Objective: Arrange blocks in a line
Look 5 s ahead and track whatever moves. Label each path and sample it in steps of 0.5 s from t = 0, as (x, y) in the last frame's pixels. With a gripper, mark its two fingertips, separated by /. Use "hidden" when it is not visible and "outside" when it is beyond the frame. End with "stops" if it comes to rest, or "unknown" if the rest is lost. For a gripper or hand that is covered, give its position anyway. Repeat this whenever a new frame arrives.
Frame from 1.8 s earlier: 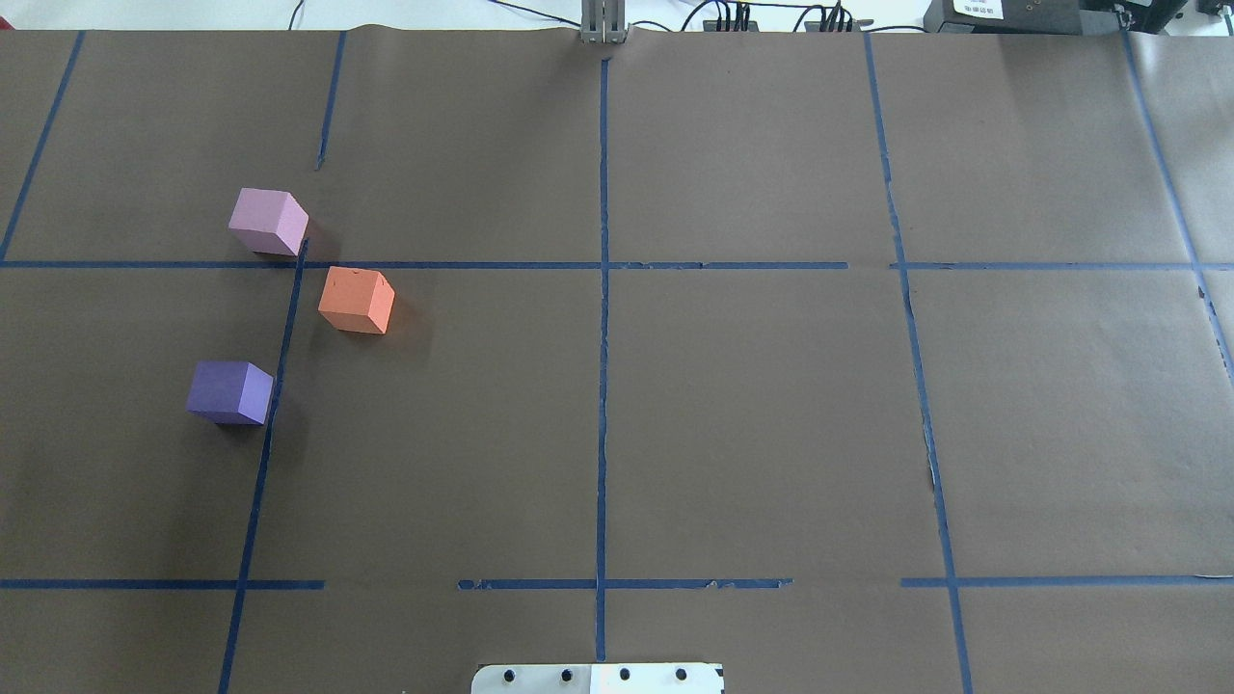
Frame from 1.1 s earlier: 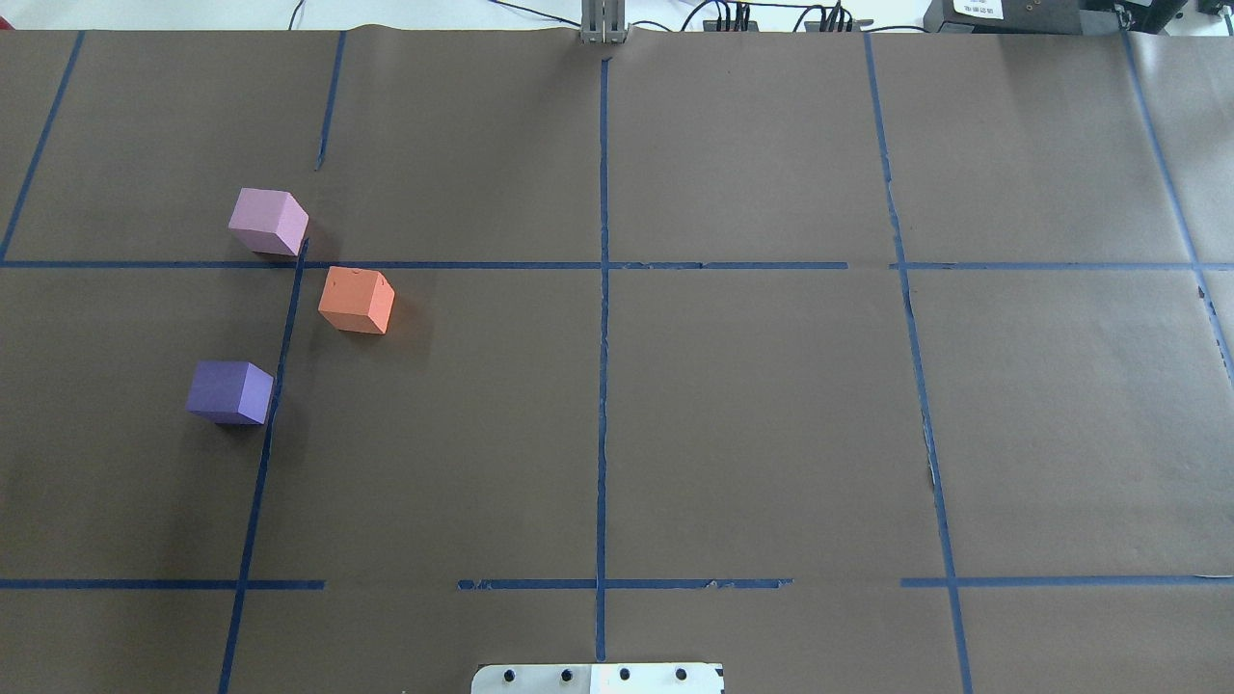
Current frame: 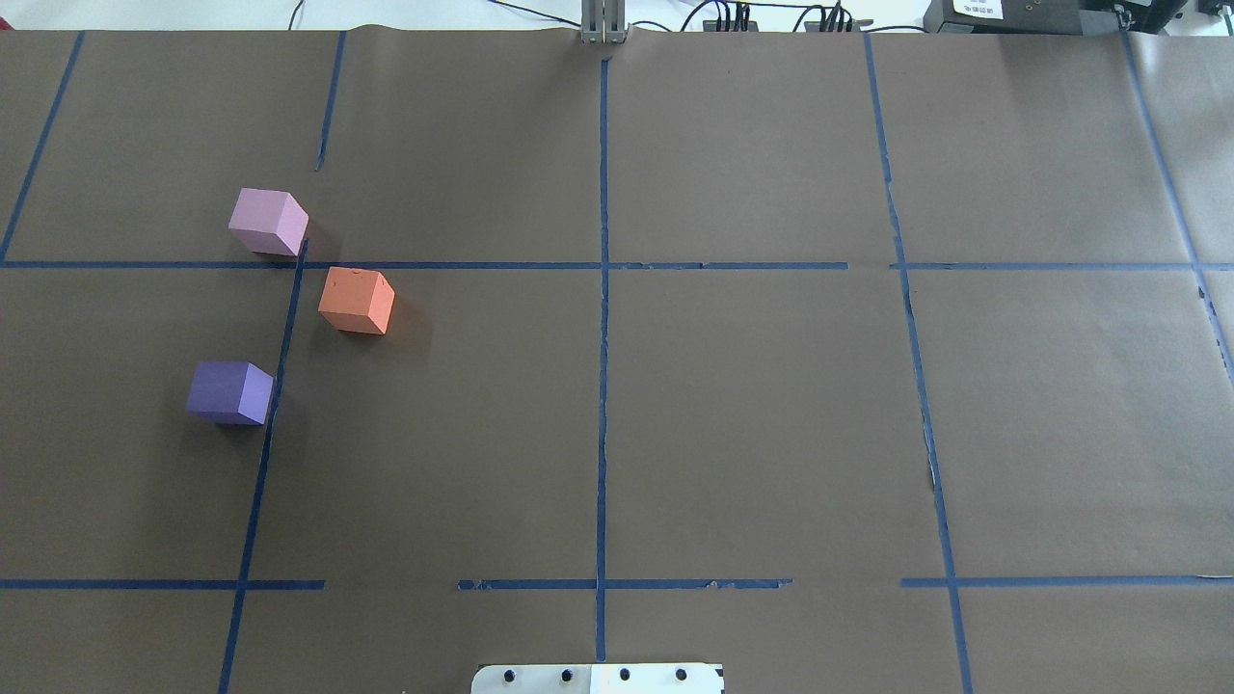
orange block: (357, 301) (357, 301) (357, 301) (357, 301) (357, 301) (357, 301) (357, 301) (357, 301) (361, 301) (333, 262) (278, 244)
robot's left gripper: outside (130, 235)/(202, 240) (262, 270)/(330, 279) (300, 281)/(368, 284) (306, 285)/(375, 282) (317, 305)/(384, 301) (320, 306)/(387, 303) (326, 305)/(390, 303) (339, 309)/(387, 309) (323, 271)/(365, 269) (257, 239)/(301, 241)

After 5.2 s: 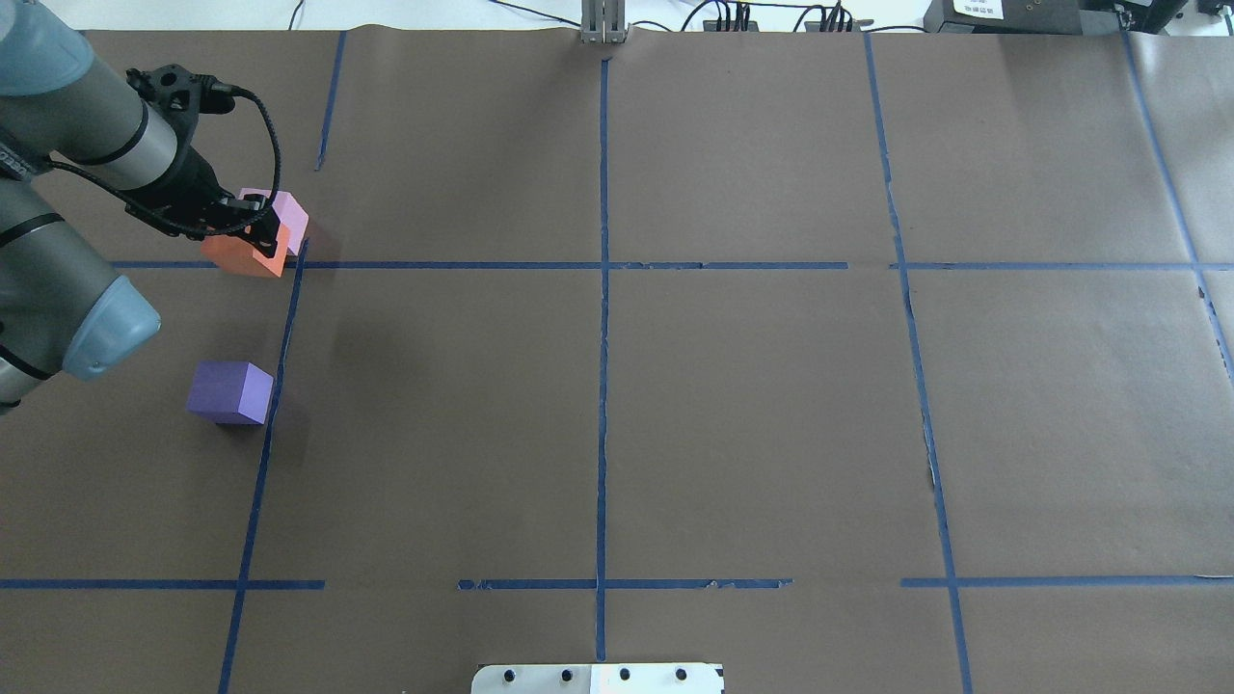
orange block: (247, 243) (213, 271) (216, 282) (226, 287) (236, 293) (244, 300) stops
robot's left gripper: (225, 248)/(270, 253) (190, 277)/(234, 282) (195, 286)/(237, 291) (208, 290)/(250, 293) (215, 299)/(256, 303) (224, 306)/(263, 309) (228, 311)/(268, 314) (226, 312)/(271, 316) (213, 308)/(278, 313) (205, 289)/(273, 294) (157, 244)/(233, 248)

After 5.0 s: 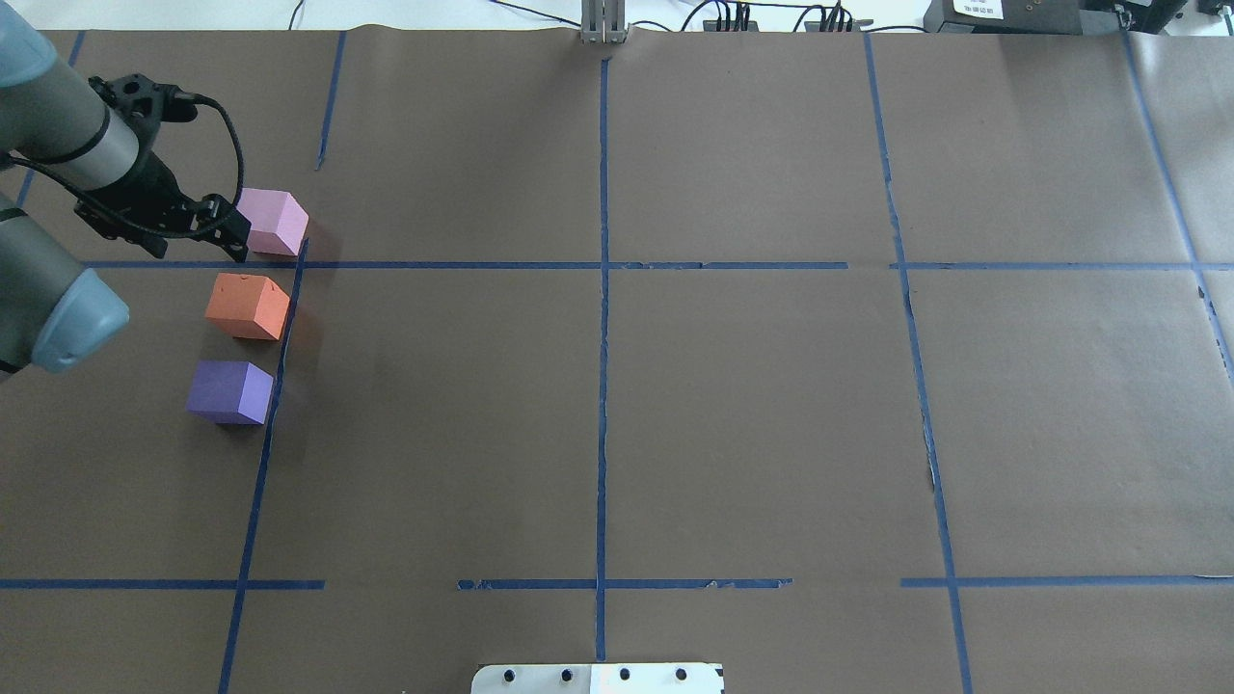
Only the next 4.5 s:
robot's left gripper: (164, 250)/(239, 255) (19, 172)/(102, 172) outside outside outside outside outside outside outside outside

